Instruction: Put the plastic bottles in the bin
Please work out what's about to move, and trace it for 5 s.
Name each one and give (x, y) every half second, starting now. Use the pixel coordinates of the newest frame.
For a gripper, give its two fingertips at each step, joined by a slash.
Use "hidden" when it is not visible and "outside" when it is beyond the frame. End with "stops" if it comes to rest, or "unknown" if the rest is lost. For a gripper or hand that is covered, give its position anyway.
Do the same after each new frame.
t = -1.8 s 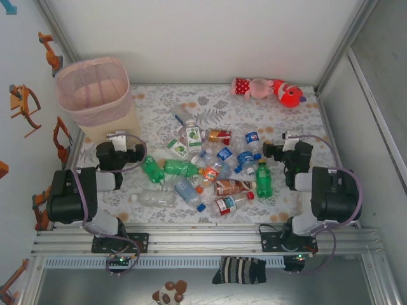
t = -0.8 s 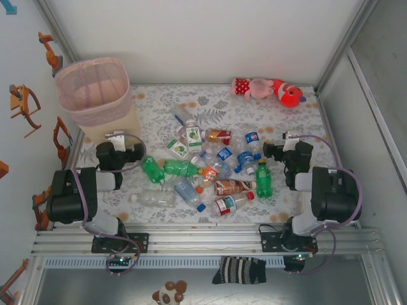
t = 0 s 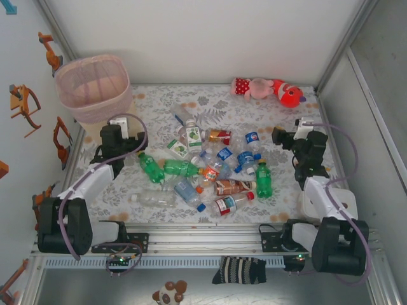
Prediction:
small green bottle: (151, 168) (151, 168) (151, 168) (151, 168) (148, 163) (137, 127) (120, 97) (104, 73) (114, 86) (115, 96) (108, 101)
cream bin with pink liner: (97, 100) (97, 100) (97, 100) (97, 100) (97, 100) (97, 100) (97, 100) (97, 100) (99, 101) (104, 105) (106, 108)
robot's left gripper: (120, 136)/(142, 135) (128, 161)/(146, 153) (137, 171)/(153, 161) (145, 173)/(157, 166) (145, 166)/(155, 160) (133, 130)/(145, 126) (104, 86)/(118, 83) (99, 74)/(112, 70) (117, 94)/(127, 90) (116, 105)/(127, 102) (105, 107)/(117, 106)
robot's right gripper: (277, 127)/(297, 127) (278, 135)/(294, 139) stops

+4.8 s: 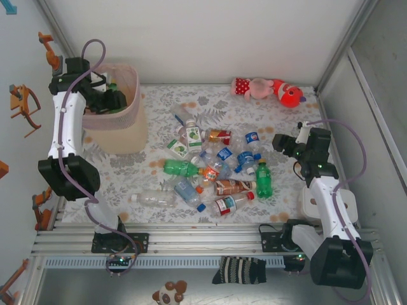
small green bottle: (114, 99) (100, 103) (104, 111) hidden hidden hidden hidden hidden hidden hidden hidden
robot's left gripper: (113, 108)/(125, 105) (96, 105)/(109, 106) (98, 110)/(113, 112) (95, 100)/(113, 100) (100, 108)/(118, 103) (109, 145)/(123, 135) (122, 195)/(132, 177) (127, 210)/(131, 192) (131, 208)/(134, 193) (132, 203)/(134, 193) (133, 201)/(134, 194)

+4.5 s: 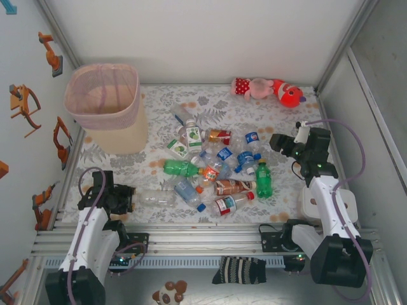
clear unlabelled bottle: (155, 199) (155, 199) (155, 199) (155, 198) (145, 183) (129, 155) (119, 126) (110, 97) (105, 87) (109, 102) (112, 109)
robot's left gripper: (132, 203)/(133, 193) (133, 201)/(134, 194) (134, 201)/(135, 193) (135, 200)/(136, 194) (120, 179)/(122, 172) (106, 136)/(111, 132) (90, 83)/(97, 81) (83, 45)/(91, 44) (99, 70)/(106, 70) (111, 101)/(117, 100) (112, 105)/(121, 105)
robot's right gripper: (273, 137)/(288, 140) (273, 137)/(288, 140) (273, 137)/(288, 140) (273, 137)/(288, 140) (273, 137)/(288, 140) (273, 137)/(288, 141) (276, 134)/(292, 138) (279, 136)/(295, 140) (280, 137)/(296, 141) (280, 138)/(296, 141) (279, 140)/(294, 144)

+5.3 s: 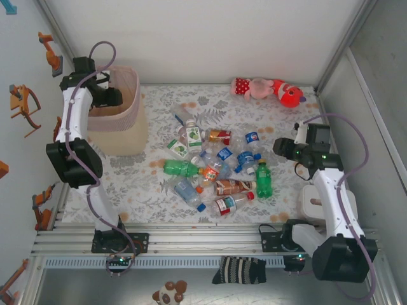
green bottle with yellow cap: (264, 179) (264, 179) (264, 179) (265, 178) (265, 178) (265, 171) (264, 155) (255, 147) (246, 140) (233, 132) (218, 122)
robot's left gripper: (110, 102)/(120, 101) (107, 91)/(118, 90) (103, 87)/(119, 87) (116, 106)/(130, 107) (120, 114)/(132, 116) (129, 116)/(140, 119) (156, 114)/(166, 120) (206, 124)/(214, 134) (238, 132)/(245, 144) (241, 136)/(247, 146) (236, 134)/(242, 142)
robot's right gripper: (276, 145)/(288, 148) (263, 154)/(273, 156) (256, 158)/(266, 159) (257, 160)/(265, 162) (258, 161)/(264, 162) (263, 153)/(269, 153) (263, 129)/(269, 129) (247, 114)/(252, 113) (239, 111)/(244, 110) (240, 110)/(245, 108) (248, 112)/(261, 108)

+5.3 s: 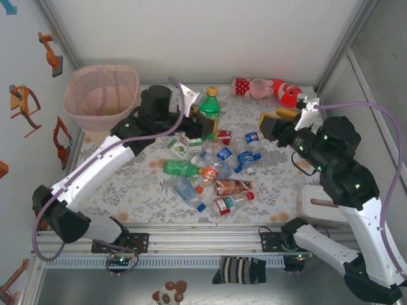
green bottle with yellow cap: (208, 115) (145, 89) (122, 85) (125, 95) hidden hidden hidden hidden hidden hidden hidden
clear bottle with blue label: (253, 142) (253, 142) (253, 142) (253, 142) (253, 142) (253, 142) (253, 142) (253, 142) (254, 142) (254, 142) (261, 138)
robot's left gripper: (210, 116)/(217, 124) (144, 86)/(155, 91) (107, 82)/(120, 82) (122, 105)/(133, 104) (125, 118)/(137, 116) (121, 116)/(135, 113) (113, 107)/(126, 104) (112, 106)/(125, 103) (111, 105)/(124, 101) (111, 105)/(124, 101) (109, 101)/(122, 97)
robot's right gripper: (262, 114)/(276, 111) (260, 116)/(275, 114) (261, 117)/(276, 114) (261, 119)/(276, 116) (260, 120)/(274, 118) (251, 119)/(265, 117) (243, 122)/(258, 121) (244, 122)/(257, 121) (243, 131)/(258, 129) (244, 132)/(256, 130) (251, 125)/(264, 123)

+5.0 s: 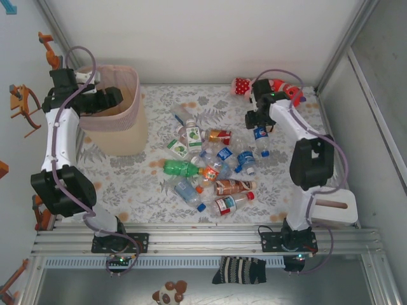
clear bottle with blue label: (261, 138) (262, 142) (252, 137) (240, 131) (231, 129) (229, 128) (229, 127) (200, 110) (164, 92) (112, 74) (100, 81)
robot's left gripper: (109, 101)/(122, 97) (111, 78)/(126, 79) (177, 89)/(188, 100) (220, 110)/(226, 125) (238, 126)/(238, 140) (236, 123)/(236, 138) (236, 125)/(236, 136) (226, 121)/(230, 131) (161, 87)/(171, 92) (107, 73)/(120, 74) (99, 86)/(111, 87)
robot's right gripper: (251, 125)/(264, 123) (254, 125)/(268, 124) (251, 112)/(263, 112) (237, 107)/(246, 104) (231, 110)/(236, 101) (229, 112)/(233, 103) (228, 112)/(233, 103) (233, 115)/(245, 103) (245, 115)/(261, 104) stops

